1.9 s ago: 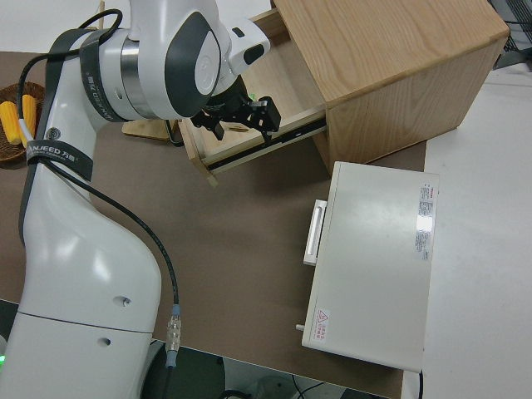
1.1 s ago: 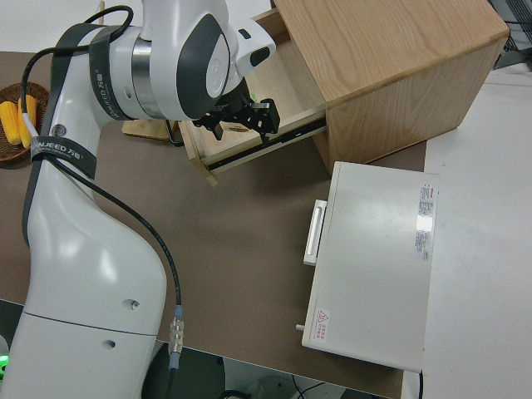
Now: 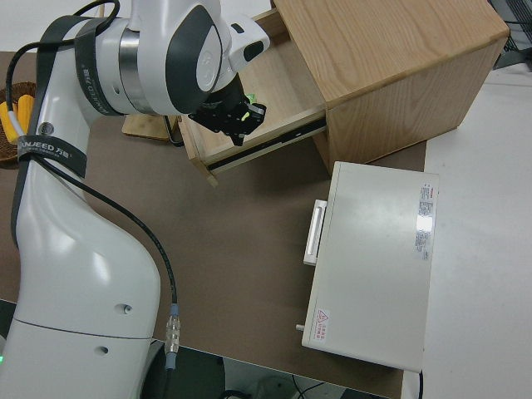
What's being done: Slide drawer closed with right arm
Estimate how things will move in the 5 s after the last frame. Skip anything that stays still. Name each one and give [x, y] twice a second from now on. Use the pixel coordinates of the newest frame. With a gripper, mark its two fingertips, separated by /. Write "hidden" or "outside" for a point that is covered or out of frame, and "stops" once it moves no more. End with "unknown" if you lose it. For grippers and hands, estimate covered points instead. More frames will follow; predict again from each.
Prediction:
wooden drawer with black handle: [243, 95] [243, 95] [243, 95] [243, 95] [243, 95] [243, 95] [244, 94] [245, 93] [255, 90] [276, 81] [298, 72]
small green carton: [240, 111] [240, 111] [240, 111] [240, 111] [240, 111] [240, 111] [242, 111] [243, 110] [252, 106] [274, 98] [295, 89]
black two-finger gripper: [235, 145]/[239, 145] [200, 144]/[204, 145] [164, 144]/[168, 145] [140, 144]/[144, 144] [137, 143]/[141, 143] [137, 142]/[141, 140] [147, 136]/[151, 135] [158, 131]/[162, 129] [174, 126]/[178, 124] [199, 122]/[203, 120] [224, 117]/[228, 116]

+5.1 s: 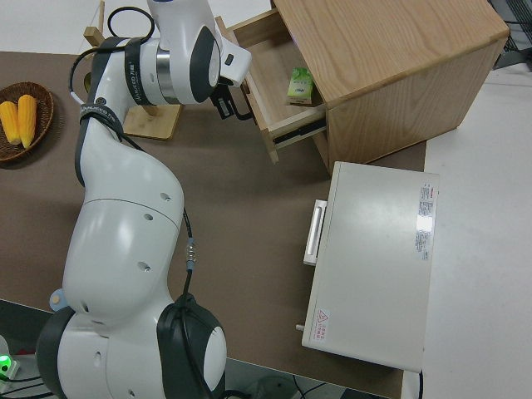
wooden drawer with black handle: [303, 70] [325, 62] [339, 56] [350, 51] stops
small green carton: [301, 86] [322, 78] hidden hidden hidden hidden hidden hidden hidden hidden hidden
black two-finger gripper: [230, 116]/[234, 115] [255, 116]/[259, 115] [275, 118]/[279, 117] [294, 121]/[298, 119] [298, 121]/[303, 120] [283, 122]/[287, 120] [242, 122]/[246, 121] [239, 131]/[243, 131] [236, 140]/[240, 141] [229, 143]/[243, 144] [221, 141]/[251, 144]

